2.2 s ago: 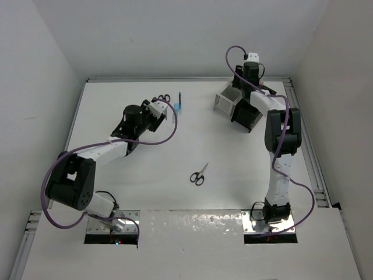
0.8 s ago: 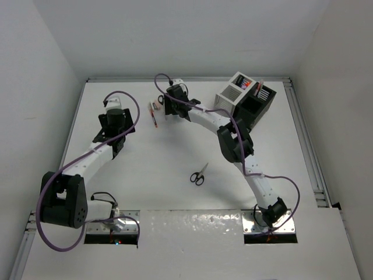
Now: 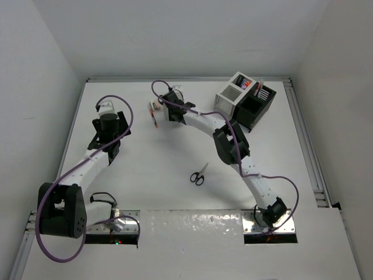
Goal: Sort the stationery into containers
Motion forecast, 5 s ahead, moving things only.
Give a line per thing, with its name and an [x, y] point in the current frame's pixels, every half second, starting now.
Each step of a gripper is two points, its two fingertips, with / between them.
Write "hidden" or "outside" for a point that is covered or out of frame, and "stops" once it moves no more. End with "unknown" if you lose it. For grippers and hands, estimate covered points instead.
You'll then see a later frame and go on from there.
light blue highlighter: hidden hidden hidden [243, 53] [243, 66] [241, 70] hidden hidden [240, 76] stops
robot's left gripper: [108, 130]/[123, 125] [107, 129]/[122, 124] [108, 126]/[123, 122] [112, 120]/[126, 117] [112, 120]/[127, 117] [112, 119]/[126, 116] [112, 118]/[126, 114] [112, 117]/[127, 113] [129, 111]/[142, 109] stops
robot's right gripper: [174, 116]/[179, 116] [175, 120]/[178, 120] [188, 71]/[191, 70] [239, 65]/[243, 65] [241, 75]/[244, 75] [239, 79]/[242, 79] [237, 79]/[243, 80] [238, 69]/[242, 69] [232, 61]/[237, 62] [233, 65]/[246, 68] [236, 66]/[242, 67]

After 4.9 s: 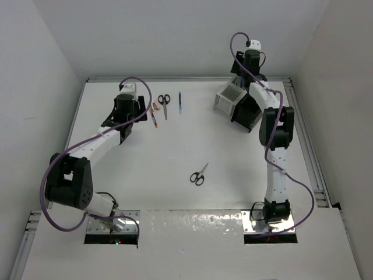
light blue highlighter: [239, 78] hidden hidden hidden [235, 85] [235, 85] hidden [236, 84] hidden hidden hidden
robot's left gripper: [129, 112]/[143, 111] [129, 112]/[143, 111] [128, 110]/[141, 110] [128, 110]/[141, 109] [128, 109]/[142, 109] [128, 109]/[141, 109] [128, 110]/[141, 109] [128, 109]/[142, 109] [138, 107]/[145, 107] [143, 115]/[155, 115] [147, 121]/[157, 121]
robot's right gripper: [234, 66]/[243, 67] [238, 69]/[242, 69] [238, 70]/[241, 70] [237, 71]/[240, 71] [238, 70]/[242, 71] [238, 67]/[241, 67] [235, 74]/[241, 74] [231, 71]/[246, 70] [233, 66]/[235, 66] [212, 97]/[220, 95] [215, 101]/[223, 99]

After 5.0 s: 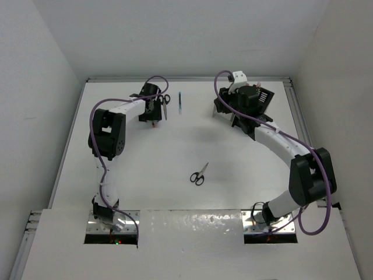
orange pen: [152, 115] [149, 115] [141, 93] [173, 90] [184, 91] hidden hidden hidden hidden hidden [261, 95]
robot's left gripper: [147, 121]/[157, 121] [147, 122]/[149, 122] [139, 101]/[140, 101] [172, 99]/[173, 100] [181, 102]/[182, 104] [156, 108]/[174, 118] [140, 119]/[160, 125] [136, 119]/[156, 123] [131, 118]/[151, 121] [112, 131]/[134, 128] [108, 132]/[129, 128]
robot's right gripper: [215, 100]/[223, 99] [217, 101]/[225, 99] [205, 94]/[214, 92] [187, 85]/[197, 85] [182, 92]/[182, 92] [235, 74]/[236, 74] [266, 74]/[268, 74] [263, 83]/[268, 84] [252, 85]/[264, 87] [200, 153]/[210, 145] [200, 173]/[201, 166]

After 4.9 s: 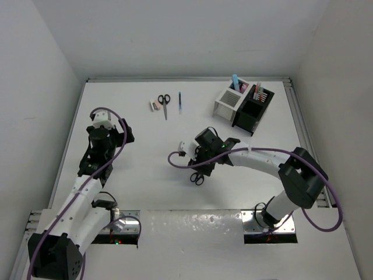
black-handled scissors: [199, 175] [199, 175] [199, 175] [199, 175] [199, 174] [199, 173] [196, 170] [195, 166] stops
robot's left gripper: [109, 132]/[130, 127] [106, 135]/[126, 129] [104, 137]/[124, 131] [104, 138]/[124, 132] [103, 138]/[123, 132] [101, 139]/[121, 133] stops
robot's right gripper: [200, 172]/[202, 164] [197, 178]/[195, 173] [198, 181]/[195, 176] [198, 179]/[194, 175] [196, 178]/[194, 174] [197, 179]/[195, 177] [190, 173]/[190, 170] [188, 164]/[189, 163] [185, 164]/[187, 159] [184, 159]/[185, 156] [188, 165]/[189, 161]

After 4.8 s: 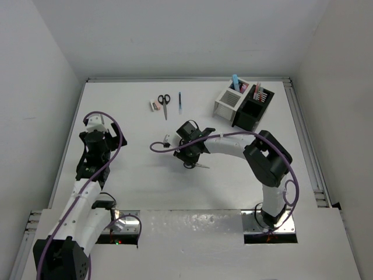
black-handled scissors: [195, 164] [195, 164] [196, 165] [198, 165] [199, 165] [199, 166] [199, 166] [198, 166] [197, 163] [204, 135] [225, 99]
robot's right gripper: [187, 164]/[189, 161] [186, 164]/[188, 160] [188, 161]/[188, 161] [190, 164]/[190, 164] [190, 165]/[191, 164] [192, 159]/[194, 157] [194, 160]/[195, 157] [193, 157]/[193, 157] [195, 156]/[195, 156] [199, 136]/[199, 136] [232, 88]/[232, 88]

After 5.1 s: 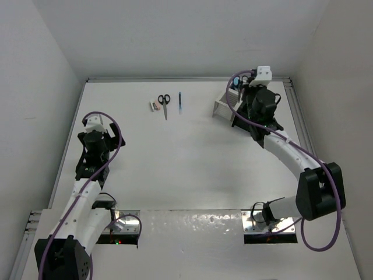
black-handled scissors: [241, 86] [257, 86] hidden hidden hidden hidden hidden hidden hidden [249, 112] [249, 112]
robot's left gripper: [98, 139]/[118, 133] [97, 141]/[118, 135] [96, 141]/[116, 135] [96, 139]/[116, 132] [108, 128]/[119, 126] [134, 92]/[153, 91] [143, 105]/[159, 105] [148, 108]/[152, 107] [150, 84]/[156, 85] [221, 75]/[225, 79] [234, 94]/[237, 98]
robot's right gripper: [247, 80]/[247, 80] [265, 83]/[265, 83] [260, 101]/[261, 101] [254, 96]/[260, 97] [215, 80]/[220, 79] [203, 103]/[216, 100] [205, 106]/[217, 105] [207, 110]/[218, 108] [214, 106]/[227, 105] [239, 107]/[254, 109] [246, 115]/[260, 118]

